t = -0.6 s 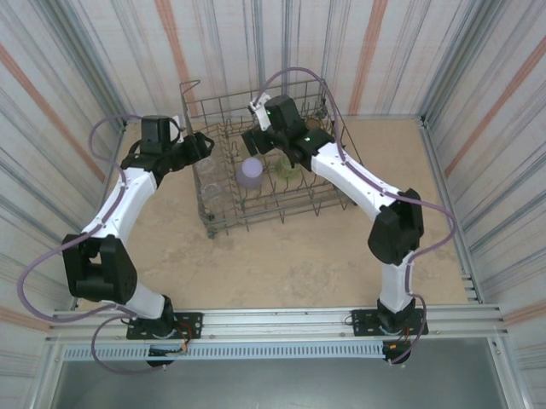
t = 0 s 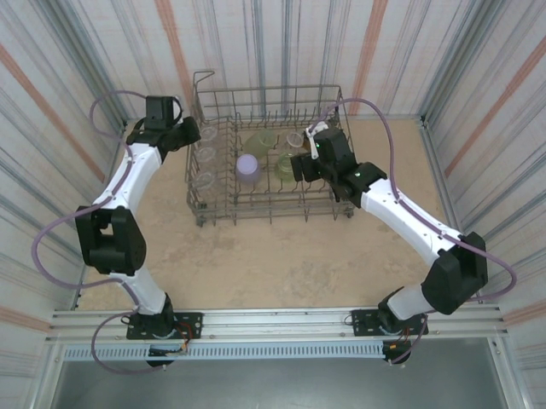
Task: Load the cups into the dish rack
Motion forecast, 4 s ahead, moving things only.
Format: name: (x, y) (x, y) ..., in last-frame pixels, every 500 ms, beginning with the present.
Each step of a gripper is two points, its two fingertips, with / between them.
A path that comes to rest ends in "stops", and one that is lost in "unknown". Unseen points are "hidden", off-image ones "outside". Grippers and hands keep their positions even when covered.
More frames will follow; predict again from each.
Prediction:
robot's left gripper: (195, 132)/(197, 131) (184, 130)/(207, 117) (139, 153)/(167, 139) (130, 187)/(159, 174) (149, 197)/(178, 190) (157, 196)/(186, 192) (162, 193)/(191, 192) stops
robot's right gripper: (294, 160)/(325, 150) (325, 158)/(357, 156) (371, 157)/(403, 165) (389, 176)/(419, 188) (387, 191)/(415, 202) (384, 192)/(412, 202) (366, 191)/(395, 196) (373, 186)/(401, 192) (372, 187)/(400, 192)

